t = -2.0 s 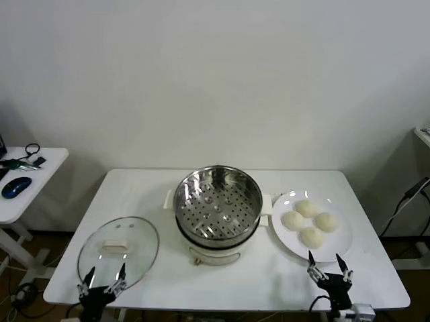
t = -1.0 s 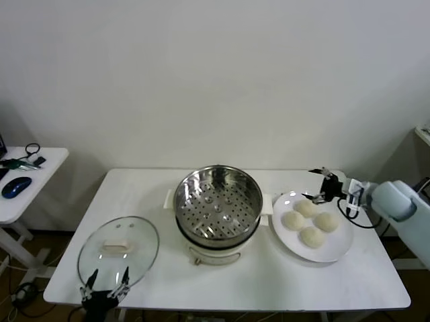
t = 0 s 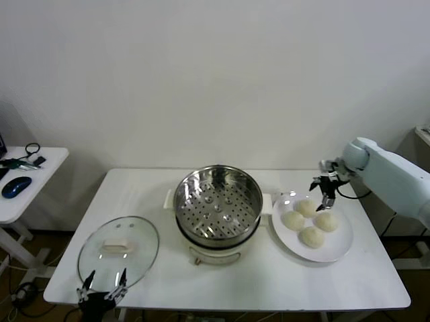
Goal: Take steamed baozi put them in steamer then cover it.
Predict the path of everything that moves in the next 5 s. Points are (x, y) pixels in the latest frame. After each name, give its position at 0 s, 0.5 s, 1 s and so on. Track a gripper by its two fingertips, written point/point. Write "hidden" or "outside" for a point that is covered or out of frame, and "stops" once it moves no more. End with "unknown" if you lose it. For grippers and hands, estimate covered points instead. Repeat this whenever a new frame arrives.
white steamed baozi: (306, 209) (306, 209) (304, 207) (305, 190) (276, 189) (247, 189) (218, 188) stops
robot's right gripper: (312, 195)/(318, 215) (310, 200)/(314, 220) (308, 201)/(311, 217) (299, 168)/(305, 184) (237, 156)/(255, 168) (213, 185)/(233, 190) (212, 186)/(231, 191) (211, 183)/(234, 190) (242, 155)/(262, 172) (295, 182)/(305, 204) (300, 201)/(305, 223)

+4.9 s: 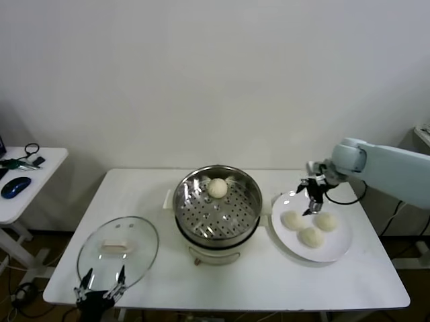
white steamed baozi: (293, 220) (293, 220) (289, 206) (286, 192) (248, 177) (206, 178) (196, 196) (195, 205) stops
robot's left gripper: (93, 267)/(125, 264) (91, 269)/(123, 266) (91, 269)/(122, 265) (92, 266)/(123, 263) (95, 264)/(126, 261) (92, 261)/(124, 258) (91, 261)/(122, 257) (90, 260)/(122, 256) (91, 258)/(122, 255) (92, 256)/(123, 253) (91, 260)/(122, 256)
robot's right gripper: (301, 199)/(306, 221) (295, 208)/(299, 230) (295, 213)/(297, 230) (289, 192)/(292, 207) (240, 155)/(243, 173) (201, 179)/(204, 197) (198, 193)/(200, 211) (196, 192)/(200, 215) (235, 167)/(242, 191) (308, 194)/(316, 218) (317, 219)/(323, 243)

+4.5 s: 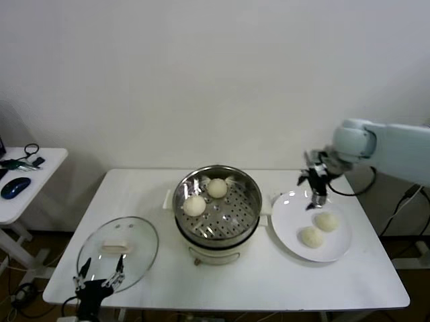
white steamed baozi: (312, 237) (312, 237) (312, 236) (311, 228) (309, 213) (267, 200) (224, 197) (218, 224) stops
robot's right gripper: (308, 194)/(316, 218) (317, 219)/(323, 243) (313, 226)/(317, 249) (313, 226)/(317, 247) (309, 207)/(316, 226) (257, 157)/(275, 173) (214, 200)/(238, 204) (209, 226)/(232, 227) (209, 211)/(236, 214) (269, 159)/(290, 176) (328, 181)/(340, 203)

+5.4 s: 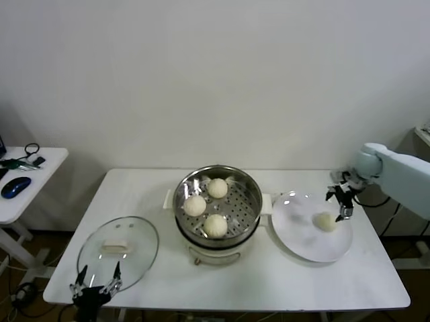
white steamed baozi: (327, 221) (328, 220) (329, 218) (300, 200) (259, 180) (246, 193) (234, 205) stops
robot's left gripper: (88, 263)/(120, 259) (87, 264)/(119, 260) (87, 263)/(119, 259) (89, 261)/(121, 257) (90, 261)/(122, 257) (88, 261)/(120, 257) (87, 260)/(119, 255) (82, 257)/(115, 251) (70, 244)/(104, 237) (59, 240)/(96, 233) (46, 236)/(86, 235)
robot's right gripper: (330, 203)/(339, 225) (328, 213)/(335, 235) (329, 215)/(335, 233) (313, 186)/(318, 203) (250, 177)/(258, 196) (240, 192)/(247, 210) (235, 194)/(242, 216) (226, 158)/(225, 183) (268, 122)/(251, 140) (324, 160)/(300, 169) (332, 224)/(307, 229)

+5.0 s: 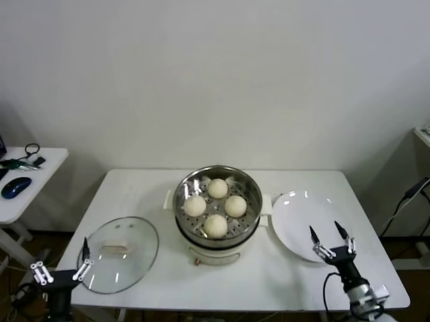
glass lid with white handle: (118, 254) (118, 254) (118, 254) (118, 253) (115, 250) (111, 240) (113, 210) (145, 193) (191, 192) (218, 196) (219, 201)
robot's left gripper: (46, 236)/(86, 235) (95, 246)/(113, 257) (104, 238)/(114, 251) (104, 229)/(111, 241) (108, 231)/(110, 235) (99, 221)/(100, 223) (79, 185)/(80, 187) (129, 167)/(130, 169) (180, 165)/(181, 167) (210, 169)/(211, 171) (211, 176)/(211, 178)
robot's right gripper: (332, 224)/(307, 229) (332, 241)/(306, 245) (337, 247)/(310, 250) (340, 246)/(313, 249) (339, 242)/(312, 245) (340, 238)/(313, 241) (339, 237)/(312, 240) (339, 235)/(312, 238) (341, 230)/(314, 233) stops

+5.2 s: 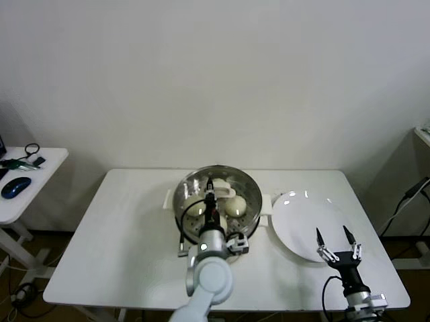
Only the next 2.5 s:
robot's left gripper: (210, 177)/(210, 179) (210, 177)/(211, 182) (210, 173)/(215, 190) (196, 168)/(213, 187) (121, 184)/(152, 194) (97, 225)/(128, 225)

